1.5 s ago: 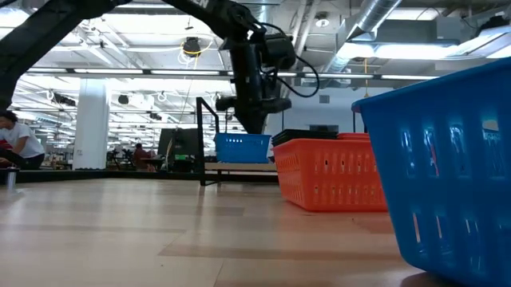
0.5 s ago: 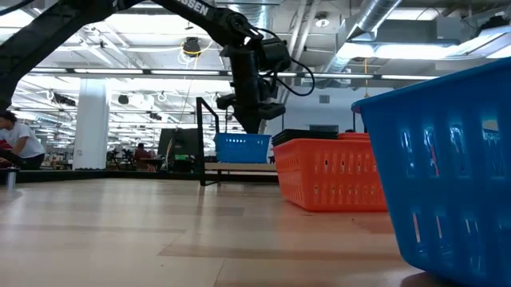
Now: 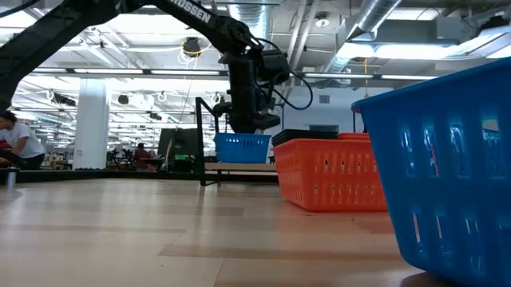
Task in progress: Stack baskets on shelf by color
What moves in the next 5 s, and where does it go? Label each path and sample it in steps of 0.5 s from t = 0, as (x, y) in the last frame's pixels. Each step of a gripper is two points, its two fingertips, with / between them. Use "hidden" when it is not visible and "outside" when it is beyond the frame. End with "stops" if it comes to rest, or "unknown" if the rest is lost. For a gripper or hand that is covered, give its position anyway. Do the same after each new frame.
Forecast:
robot's left gripper: (247, 147)/(247, 147) (255, 150)/(255, 150) (267, 128)/(267, 128) (266, 77)/(266, 77) (252, 67)/(252, 67) (254, 65)/(254, 65) (272, 62)/(272, 62) (276, 62)/(276, 62) (274, 56)/(274, 56) outside outside
robot's right gripper: outside outside outside outside (430, 15)/(430, 15) (501, 33)/(501, 34) outside outside (413, 89)/(407, 97) (360, 109)/(352, 116) (354, 151)/(345, 158)

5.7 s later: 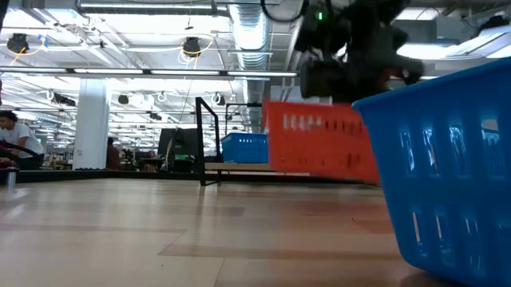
red plastic basket: (330, 140) (302, 5) (353, 14) (346, 65) (336, 87) (336, 112) (346, 115) (351, 118) (354, 122) (356, 125) (358, 126)
robot's left gripper: outside outside outside (225, 9)/(225, 9) (225, 13)/(225, 13) (224, 14)/(224, 14) (223, 17)/(223, 17) (223, 18)/(223, 18) (224, 18)/(224, 18) (228, 22)/(228, 22) (232, 28)/(232, 28)
robot's right gripper: (350, 164)/(349, 165) (313, 26)/(313, 27) (369, 28)/(369, 28) (357, 75)/(357, 75) (351, 100)/(351, 100) (355, 114)/(355, 114) (372, 114)/(372, 114) (370, 125)/(370, 125) (371, 125)/(371, 125) (380, 126)/(380, 126) (382, 127)/(383, 127)

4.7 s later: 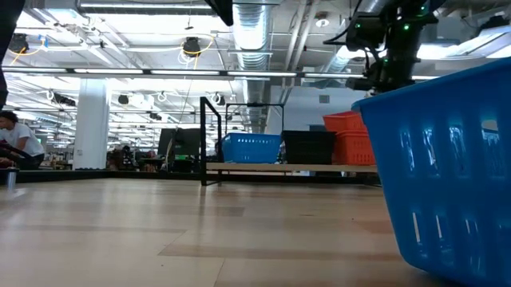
robot's right gripper: (382, 128)/(382, 128) (379, 126)/(381, 126) (368, 120)/(378, 121) (348, 87)/(359, 90) (352, 89)/(353, 90) (344, 115)/(344, 115) (331, 101)/(332, 101) (345, 120)/(345, 120) (334, 101)/(334, 101) (339, 106)/(339, 106) (340, 106)/(340, 106)

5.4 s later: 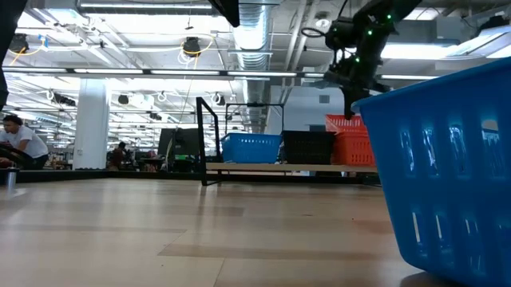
red plastic basket: (359, 130) (360, 135) (362, 141) (363, 145) stops
robot's right gripper: (345, 117)/(345, 117) (335, 109)/(335, 109) (343, 116)/(343, 116) (334, 108)/(334, 108) (377, 101)/(377, 101) (391, 135)/(391, 135) (378, 137)/(378, 137) (379, 135)/(379, 135) (423, 82)/(423, 82) (479, 55)/(479, 56) outside

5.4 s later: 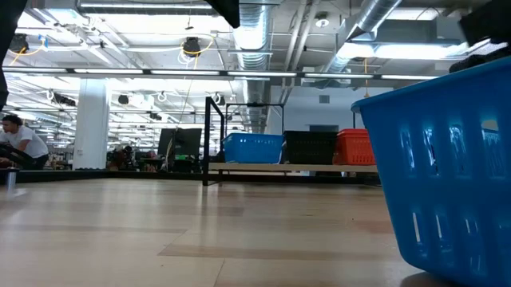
blue plastic basket: hidden hidden hidden hidden (370, 42) (361, 21) (369, 17) (382, 18) (377, 9) (359, 7) (359, 3)
robot's left gripper: (236, 28)/(236, 28) (237, 27)/(237, 27) (238, 28)/(238, 28) (238, 28)/(238, 28) (237, 27)/(237, 27) (263, 45)/(263, 45) (310, 24)/(310, 24) outside outside outside outside
robot's right gripper: outside outside outside (502, 184)/(500, 184) (376, 76)/(376, 76) (362, 16)/(362, 16) (371, 26)/(371, 26) (386, 16)/(386, 16) outside outside outside

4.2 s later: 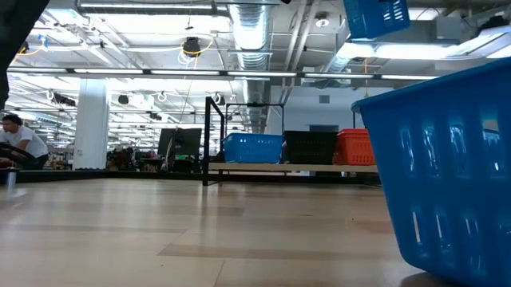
blue plastic basket: (375, 6) (359, 6) (359, 2) (342, 12) (309, 32) (290, 48) (283, 69) (275, 90) (266, 106) (259, 111) (260, 112)
robot's left gripper: outside (323, 2)/outside outside outside (289, 45)/(289, 45) (256, 61)/(256, 61) (248, 72)/(248, 72) (239, 101)/(239, 101) (245, 108)/(245, 108) (229, 110)/(229, 110) (237, 111)/(237, 111)

